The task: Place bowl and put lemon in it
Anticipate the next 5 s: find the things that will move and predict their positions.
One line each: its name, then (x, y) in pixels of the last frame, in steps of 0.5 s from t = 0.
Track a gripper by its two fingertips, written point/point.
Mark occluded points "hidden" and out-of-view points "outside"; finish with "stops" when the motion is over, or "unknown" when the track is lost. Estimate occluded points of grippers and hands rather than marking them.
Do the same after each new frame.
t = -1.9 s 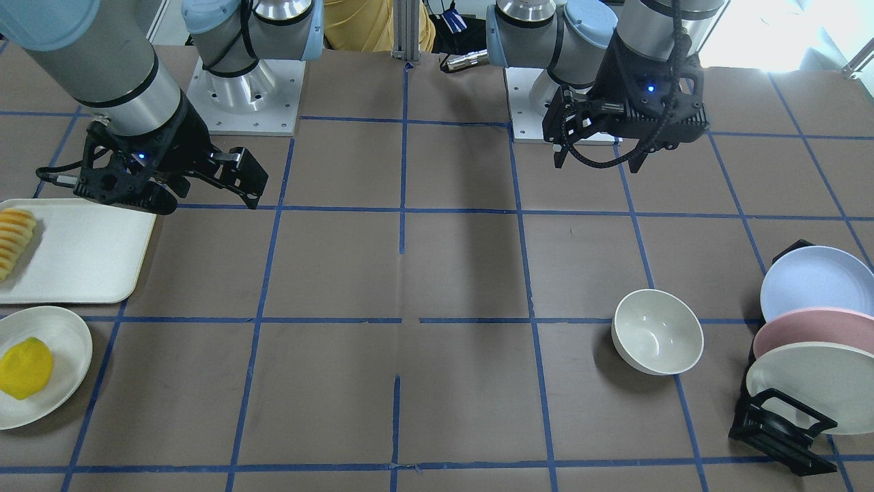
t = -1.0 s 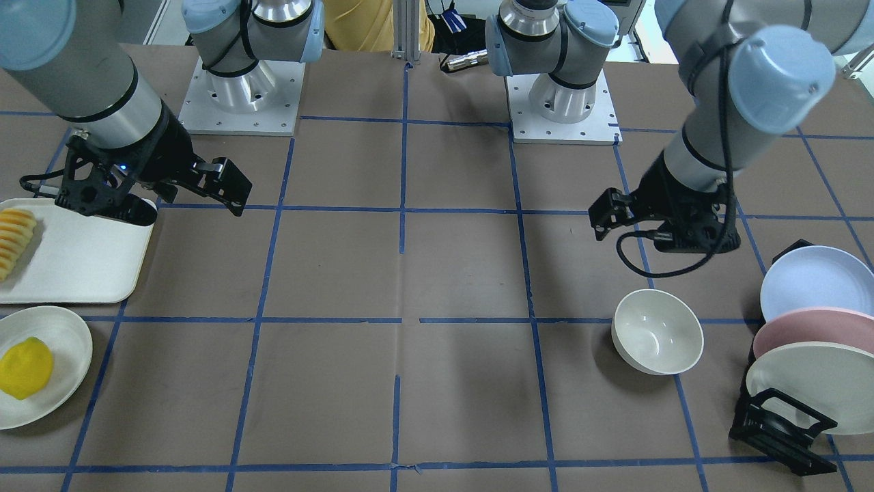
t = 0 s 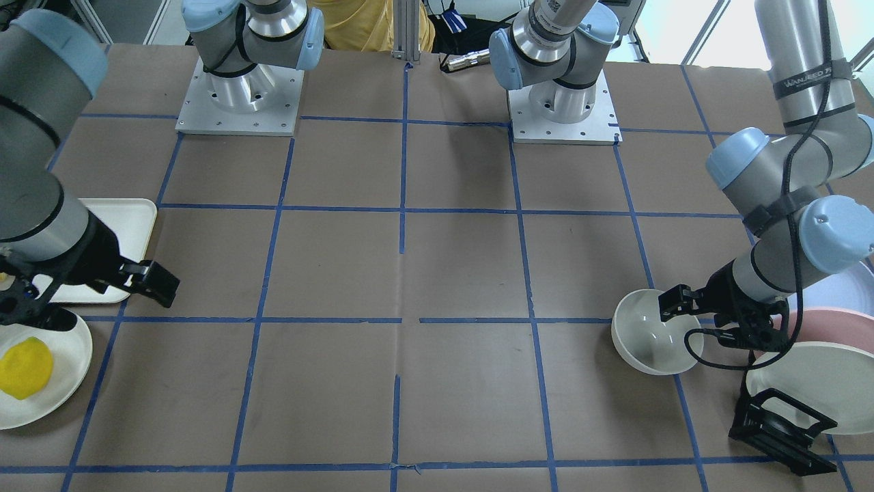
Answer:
white bowl: (657, 332) (657, 332) (640, 328) (620, 324) (539, 319) (431, 313) (404, 313) stops
robot's left gripper: (712, 322)/(663, 317) (702, 331)/(662, 327) (683, 333)/(682, 333) (671, 328)/(671, 328) (555, 316)/(555, 316) (455, 307)/(455, 307) (440, 311)/(438, 311) (481, 309)/(444, 312) (580, 263)/(518, 254) (632, 192)/(564, 180) (639, 177)/(570, 170)
robot's right gripper: (168, 300)/(107, 288) (93, 362)/(30, 364) (59, 379)/outside (59, 378)/outside (56, 374)/outside (47, 369)/outside (54, 367)/outside (55, 367)/outside (53, 369)/outside (45, 370)/outside (37, 365)/outside

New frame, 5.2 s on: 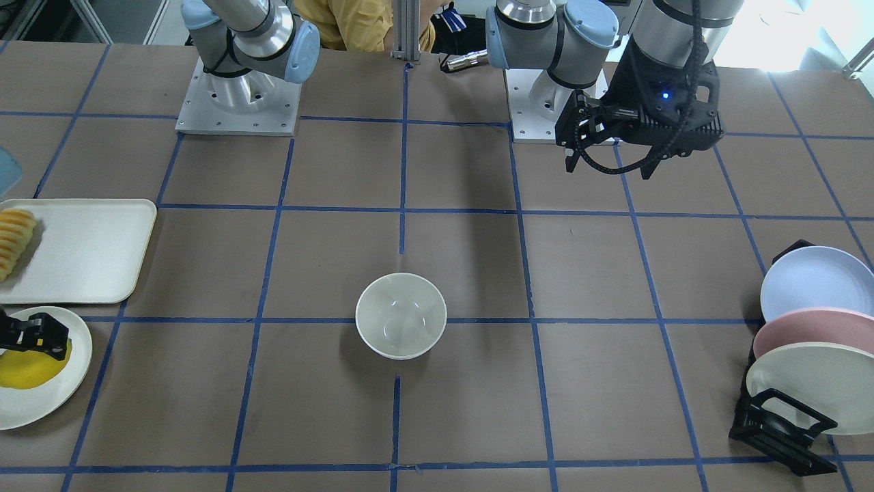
yellow lemon: (30, 364) (172, 334) (279, 325) (381, 319) (398, 318) (404, 320) (408, 322) (410, 321) stops
robot's right gripper: (60, 355)/(0, 364) (197, 322)/(137, 333) (321, 297)/(267, 311) (400, 296)/(356, 318) (416, 296)/(379, 322) (415, 298)/(382, 326) (419, 302)/(388, 331) (421, 299)/(391, 328) (420, 294)/(387, 325) (413, 289)/(374, 322) (351, 273)/(297, 301)

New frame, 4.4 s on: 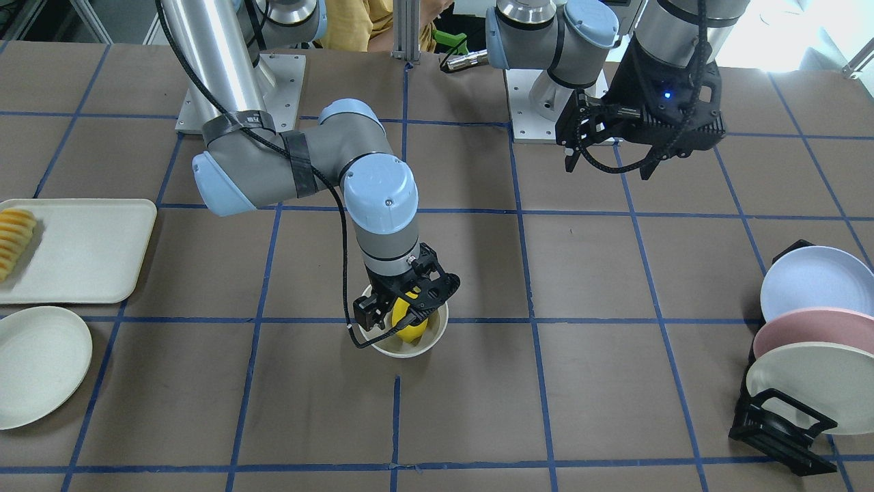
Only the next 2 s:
robot's right gripper: (416, 290)/(377, 323) (368, 277)/(319, 308) (269, 254)/(205, 263) (243, 212)/(176, 211) (242, 201)/(177, 194)

